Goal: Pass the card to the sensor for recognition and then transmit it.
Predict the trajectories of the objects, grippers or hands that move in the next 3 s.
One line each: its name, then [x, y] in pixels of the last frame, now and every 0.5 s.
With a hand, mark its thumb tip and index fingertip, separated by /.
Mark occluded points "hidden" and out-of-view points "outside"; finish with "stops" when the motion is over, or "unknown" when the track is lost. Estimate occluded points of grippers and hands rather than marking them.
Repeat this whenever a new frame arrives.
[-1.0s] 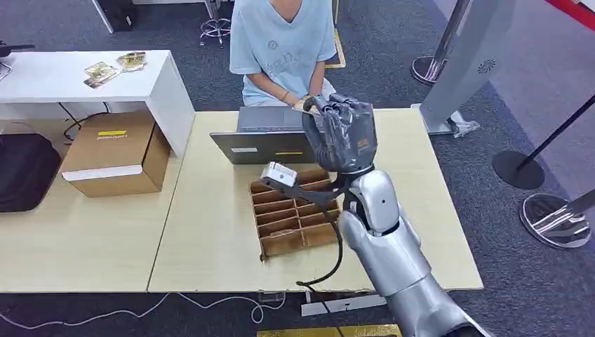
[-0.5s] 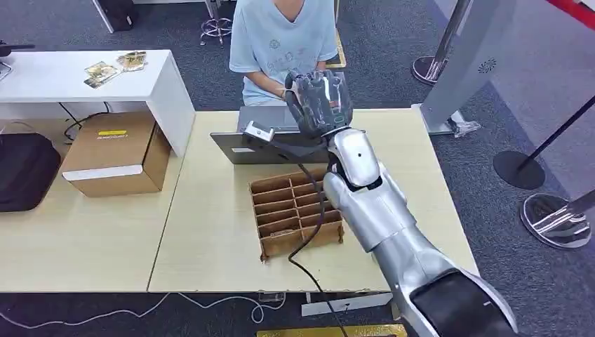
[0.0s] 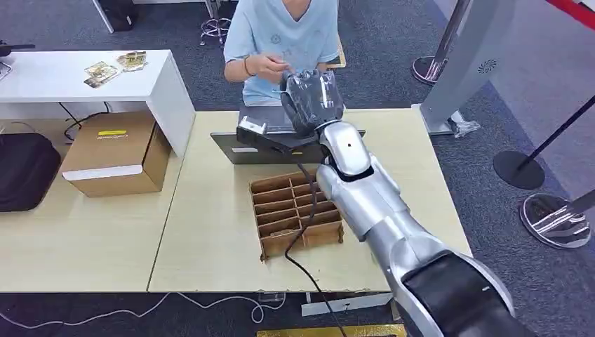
small tan card: hidden hidden hidden hidden [288, 92] [269, 74] [199, 32]
gray robot hand: [285, 89]/[286, 75] [288, 92]/[288, 77] [290, 94]/[289, 79] [292, 100]/[289, 68] [297, 104]/[291, 49] [324, 82]/[331, 29] [365, 113]/[419, 49]
human hand on the left: [288, 65]/[291, 71] [291, 72]/[292, 79] [294, 79]/[293, 88] [295, 85]/[294, 94] [293, 88]/[293, 96] [269, 72]/[278, 78] [216, 36]/[220, 44]

